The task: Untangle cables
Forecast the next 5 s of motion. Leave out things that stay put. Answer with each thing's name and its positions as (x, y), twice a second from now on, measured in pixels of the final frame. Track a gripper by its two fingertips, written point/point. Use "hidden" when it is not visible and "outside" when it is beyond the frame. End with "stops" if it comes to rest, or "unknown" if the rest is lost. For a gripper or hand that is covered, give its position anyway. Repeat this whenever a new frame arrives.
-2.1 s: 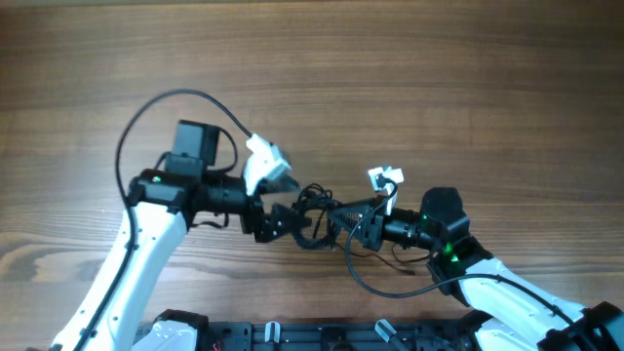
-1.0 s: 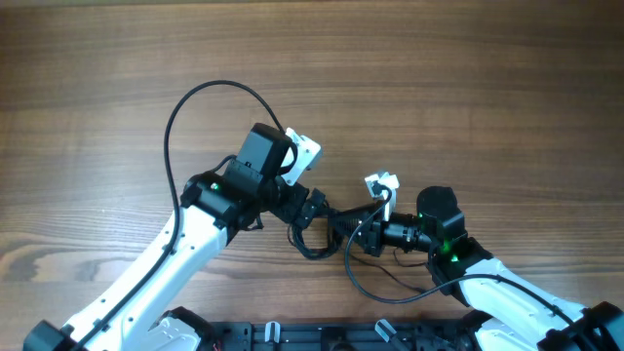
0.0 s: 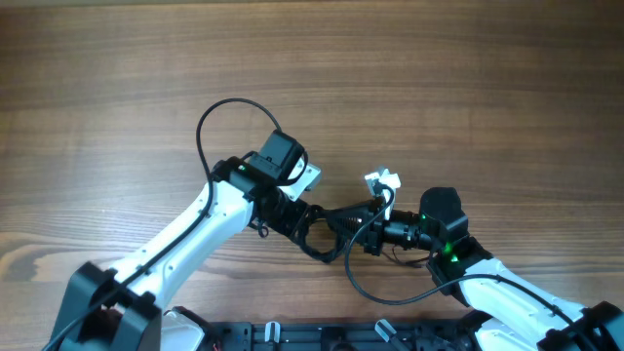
tangled black cable bundle: (322, 237) (299, 213) (276, 190) (299, 199) (303, 200) (302, 197) (300, 194) (300, 191) (303, 193) (306, 195) (308, 195)
robot's left gripper: (293, 220)/(294, 220) (245, 193)/(245, 192) (246, 163)/(246, 163) (280, 171)/(280, 171) (271, 170)/(271, 170) (250, 164)/(250, 164) (249, 164)/(249, 164) (295, 165)/(295, 165) (321, 187)/(321, 187) (303, 182)/(303, 182) (297, 164)/(297, 164)
robot's right gripper: (329, 216)/(330, 215) (330, 220)/(330, 219) (346, 227)/(347, 227) (350, 225)/(350, 225) (355, 226)/(355, 226) (364, 229)/(366, 230) (348, 209)/(372, 231) stops

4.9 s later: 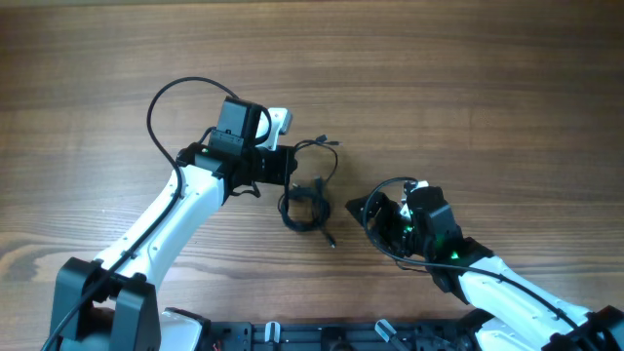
tangled black cable bundle: (309, 197) (305, 186) (327, 215) (320, 213) (312, 204) (302, 185) (303, 188) (306, 195) (310, 201) (315, 204) (316, 207)
robot's left gripper: (296, 164)/(296, 164) (298, 164)/(298, 164) (319, 195)/(319, 195) (321, 200)/(321, 200) (293, 166)/(293, 166) (275, 150)/(275, 150) (282, 168)/(282, 168) (285, 180)/(285, 180) (284, 177)/(285, 177) (313, 179)/(313, 179) (312, 202)/(312, 202)
robot's right gripper: (349, 205)/(372, 229) (332, 208)/(357, 210) (343, 191)/(368, 200) (368, 186)/(395, 208) (341, 196)/(363, 206) (333, 197)/(345, 215) (324, 198)/(329, 217) (325, 207)/(325, 209) stops

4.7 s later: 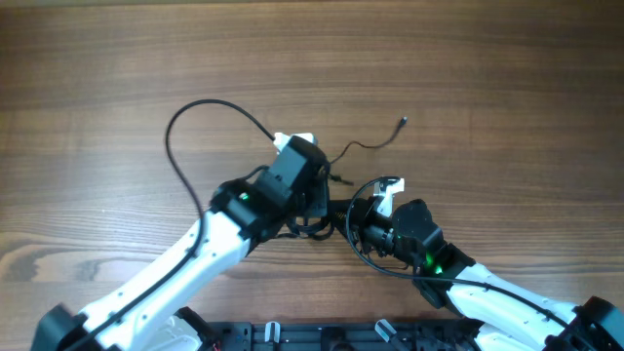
tangled black cable bundle: (317, 206) (315, 207) (314, 208) (313, 215) (313, 227) (319, 243) (318, 258) (319, 257) (317, 248) (310, 226) (299, 215)
robot's left gripper: (319, 189)/(319, 189) (306, 203)/(315, 203) (252, 190)/(295, 176) (254, 206)/(298, 201) (259, 202)/(298, 212) (290, 217)/(320, 237) (311, 234)/(326, 252) (318, 249)/(320, 251) (316, 244)/(317, 245) (301, 215)/(302, 215) (283, 206)/(283, 206)
robot's right gripper: (323, 205)/(324, 207) (326, 206)/(326, 208) (326, 206)/(326, 208) (324, 207)/(325, 207) (321, 222)/(322, 221) (331, 241)/(331, 239) (331, 248)/(331, 246) (335, 242)/(335, 241) (335, 239)/(338, 221) (345, 211)/(354, 200) (346, 197)/(354, 184)

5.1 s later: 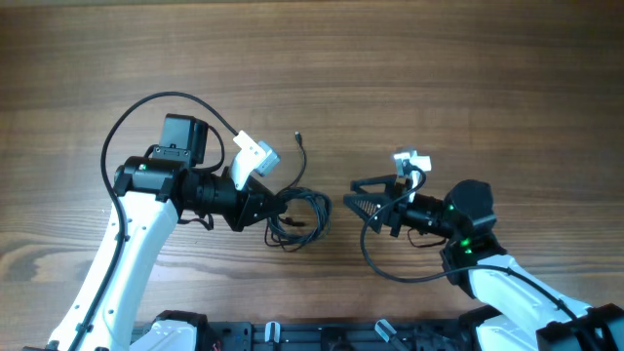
tangled black cable bundle: (297, 213) (298, 213) (303, 217) (306, 224) (309, 229) (309, 221) (300, 199) (289, 179) (305, 187) (314, 195) (316, 201)
robot's left gripper: (283, 205)/(284, 206) (285, 205)/(286, 206) (294, 210)/(294, 211) (298, 212)/(299, 212) (307, 216)/(307, 217) (292, 216)/(292, 217) (295, 193)/(295, 193) (266, 166)/(267, 166) (293, 181)/(293, 182) (304, 190)/(304, 191) (306, 194)/(306, 194)
robot's right gripper: (344, 198)/(351, 186) (333, 207)/(339, 195) (330, 206)/(336, 195) (329, 204)/(339, 202) (350, 184)/(366, 189) (348, 190)/(366, 190) (379, 200)/(398, 175) (381, 160)/(409, 137) (335, 177)/(360, 152) (338, 169)/(363, 147) (336, 168)/(362, 148)

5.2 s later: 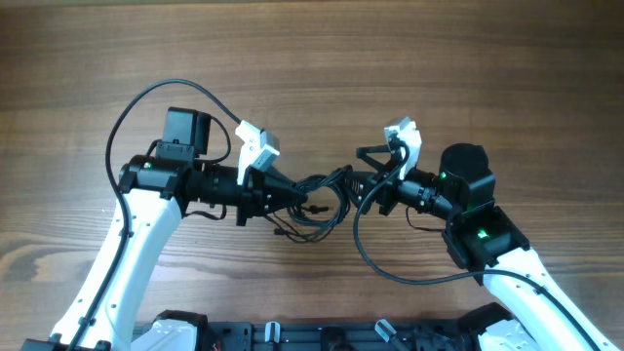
tangled black cable bundle: (315, 204) (317, 209) (316, 209) (312, 205) (306, 199) (309, 207) (314, 206) (321, 200) (324, 194) (314, 189) (304, 183)
robot's left gripper: (306, 194)/(306, 195) (306, 198)/(306, 198) (306, 198)/(306, 198) (306, 198)/(306, 198) (303, 195)/(303, 195) (308, 197)/(308, 197) (328, 214)/(328, 214) (328, 213)/(328, 214) (305, 193)/(306, 193) (286, 183)/(286, 183) (277, 184)/(277, 184)
robot's right gripper: (332, 175)/(356, 153) (329, 185)/(349, 160) (328, 190)/(345, 162) (332, 169)/(357, 147) (330, 163)/(359, 156) (318, 158)/(321, 155) (315, 142)/(316, 141) (342, 129)/(343, 129) (371, 150)/(372, 150) (396, 157)/(398, 158) (404, 156)/(443, 175)

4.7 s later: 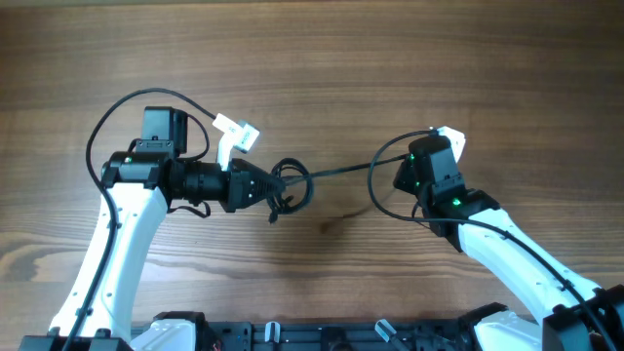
tangled black cable bundle: (309, 186) (300, 181) (303, 187) (311, 199) (318, 210) (333, 209) (334, 207) (340, 212) (346, 217) (350, 218) (345, 209)
robot's left gripper: (282, 185)/(282, 185) (269, 184)/(270, 184) (270, 191)/(271, 191) (298, 211)/(298, 211) (300, 222)/(302, 222) (292, 207)/(308, 215) (303, 217)/(314, 226) (310, 213)/(322, 218) (313, 209)/(326, 211) (326, 219)/(339, 222) (334, 221)/(348, 226)
robot's right gripper: (416, 163)/(420, 164) (371, 169)/(408, 182) (337, 169)/(359, 196) (307, 167)/(319, 201) (314, 183)/(315, 183) (315, 182)/(315, 182) (315, 183)/(316, 183) (316, 184)/(316, 184) (316, 184)/(316, 184) (320, 183)/(320, 183) (324, 175)/(324, 175)

